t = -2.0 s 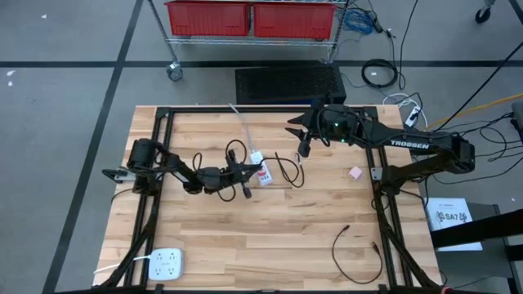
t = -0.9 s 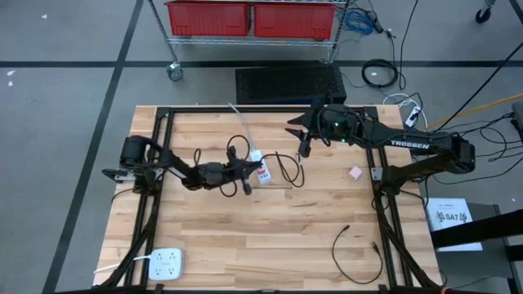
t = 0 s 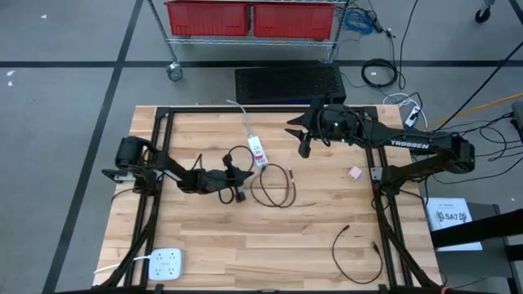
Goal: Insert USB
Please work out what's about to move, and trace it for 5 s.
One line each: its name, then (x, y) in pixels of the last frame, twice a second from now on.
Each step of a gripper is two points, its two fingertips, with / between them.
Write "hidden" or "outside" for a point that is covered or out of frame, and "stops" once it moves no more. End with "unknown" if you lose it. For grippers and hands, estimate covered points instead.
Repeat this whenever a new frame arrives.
long black USB cable: (272, 186) (276, 194) (276, 194) (276, 194) (282, 195) (288, 197) (289, 197) (289, 197) (285, 196) (265, 190) (248, 177)
robot's left gripper: (254, 172)/(254, 172) (254, 169)/(254, 169) (247, 167)/(247, 167) (245, 169)/(245, 169) (245, 169)/(245, 169) (245, 170)/(245, 170) (244, 169)/(244, 169) (245, 168)/(245, 168) (244, 169)/(244, 169) (243, 162)/(243, 162) (229, 145)/(229, 145)
robot's right gripper: (285, 129)/(287, 123) (279, 159)/(279, 153) (263, 175)/(261, 171) (270, 173)/(269, 170) (276, 172)/(276, 170) (290, 173)/(289, 173) (283, 174)/(280, 165) (273, 186)/(268, 180) (270, 186)/(268, 184) (253, 171)/(253, 171) (256, 142)/(256, 142)

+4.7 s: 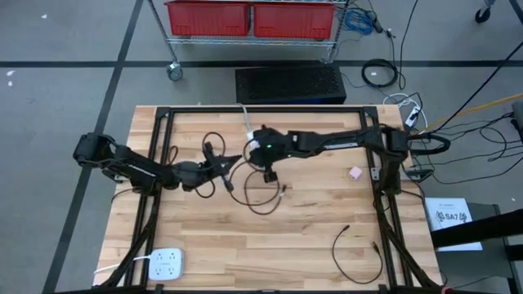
long black USB cable: (257, 188) (242, 169) (239, 167) (242, 169) (240, 158) (238, 146) (234, 148) stops
robot's left gripper: (242, 156)/(242, 156) (226, 142)/(226, 142) (232, 146)/(233, 148) (234, 147)/(235, 149) (234, 147)/(235, 149) (234, 146)/(235, 149) (234, 146)/(235, 149) (234, 147)/(235, 149) (248, 144)/(249, 146) (250, 142)/(252, 148) (255, 140)/(258, 149)
robot's right gripper: (250, 160)/(250, 160) (260, 136)/(260, 136) (258, 142)/(258, 142) (253, 139)/(253, 139) (251, 125)/(251, 125) (256, 116)/(256, 116) (254, 138)/(254, 138) (255, 140)/(255, 140) (255, 138)/(255, 138) (254, 139)/(254, 139) (253, 144)/(253, 144)

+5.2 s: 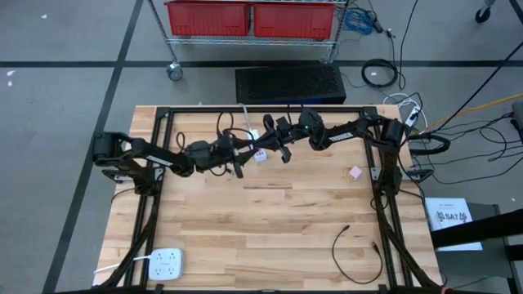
long black USB cable: (232, 148) (232, 149) (232, 145) (230, 143) (225, 142) (223, 142) (223, 143) stops
robot's left gripper: (255, 141)/(258, 149) (257, 143)/(257, 144) (253, 136)/(253, 136) (247, 131)/(247, 132) (241, 131)/(241, 131) (246, 136)/(247, 136) stops
robot's right gripper: (253, 144)/(253, 144) (253, 144)/(253, 144) (255, 140)/(255, 140) (267, 142)/(267, 142) (255, 159)/(255, 159) (268, 156)/(268, 156) (285, 153)/(285, 153) stops

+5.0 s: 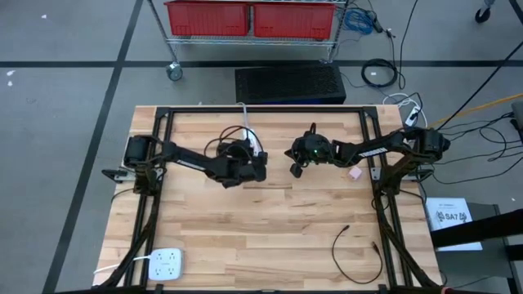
robot's right gripper: (285, 153)/(285, 153) (285, 155)/(285, 155) (281, 151)/(281, 151) (281, 150)/(281, 150) (280, 150)/(280, 150) (265, 159)/(265, 159) (259, 158)/(259, 158) (262, 154)/(262, 154) (257, 150)/(257, 150) (260, 157)/(260, 157) (278, 154)/(278, 154)

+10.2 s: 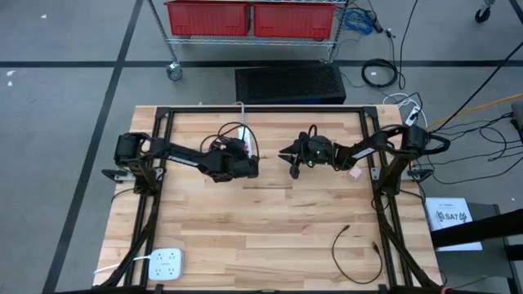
robot's left gripper: (239, 142)/(243, 144) (240, 146)/(244, 148) (236, 147)/(240, 149) (234, 147)/(238, 149) (234, 151)/(238, 153) (236, 154)/(239, 156) (223, 148)/(226, 150) (226, 143)/(226, 144) stops
robot's right gripper: (278, 155)/(279, 152) (279, 156)/(280, 151) (278, 159)/(280, 153) (261, 151)/(262, 144) (254, 144)/(255, 137) (253, 145)/(254, 139) (250, 146)/(251, 140) (240, 134)/(242, 127) (237, 130)/(239, 125) (236, 133)/(239, 128) (240, 134)/(241, 131)

